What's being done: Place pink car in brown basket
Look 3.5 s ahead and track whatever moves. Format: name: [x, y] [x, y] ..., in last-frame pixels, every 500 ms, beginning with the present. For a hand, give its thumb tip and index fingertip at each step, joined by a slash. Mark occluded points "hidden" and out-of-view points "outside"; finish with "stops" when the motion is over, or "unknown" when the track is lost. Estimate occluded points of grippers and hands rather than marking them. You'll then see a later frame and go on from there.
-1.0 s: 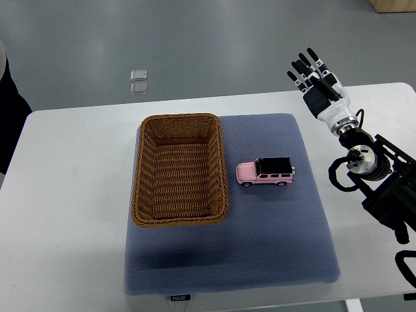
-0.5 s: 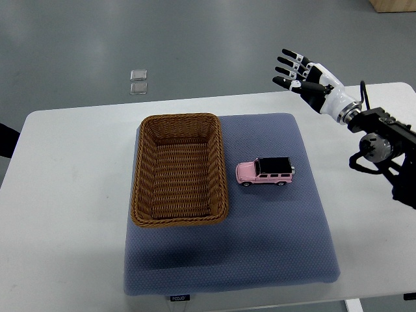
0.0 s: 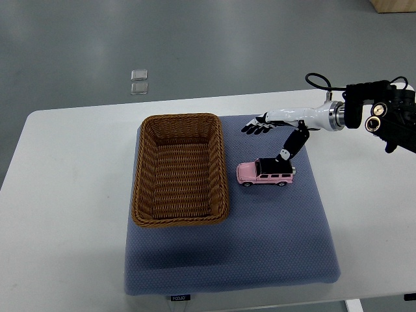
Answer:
pink toy car: [265, 172] [265, 172] [268, 161] [271, 150] [267, 143] [237, 154] [206, 164] [181, 173]
white and black robot hand: [278, 160]/[246, 132] [276, 179]/[251, 147] [279, 169]/[256, 140] [281, 159]/[260, 133] [277, 151]/[257, 127] [247, 151]/[226, 122] [217, 151]/[194, 116] [192, 151]/[168, 112]

